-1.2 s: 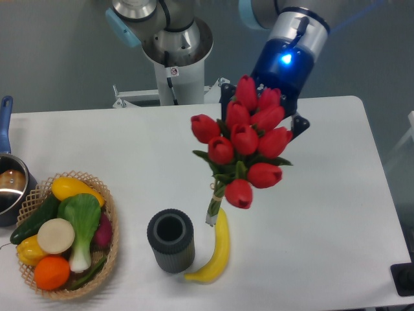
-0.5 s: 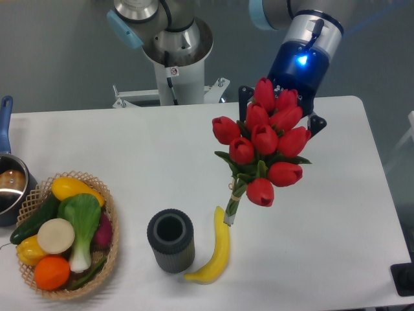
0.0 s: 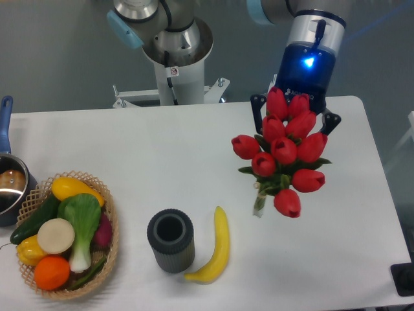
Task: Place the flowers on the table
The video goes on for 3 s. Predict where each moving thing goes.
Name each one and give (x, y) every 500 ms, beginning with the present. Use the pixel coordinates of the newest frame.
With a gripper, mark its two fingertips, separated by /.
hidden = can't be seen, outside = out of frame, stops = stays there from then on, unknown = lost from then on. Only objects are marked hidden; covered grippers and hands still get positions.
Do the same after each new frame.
red tulip bouquet: (283, 152) (286, 166) (289, 177) (290, 181) (286, 186) (282, 191) (283, 199)
gripper: (289, 172)/(266, 165) (306, 170)/(285, 168) (311, 171)/(293, 170) (310, 172)/(295, 169) (298, 179)/(284, 176) (293, 189)/(280, 186) (315, 199)/(283, 191)

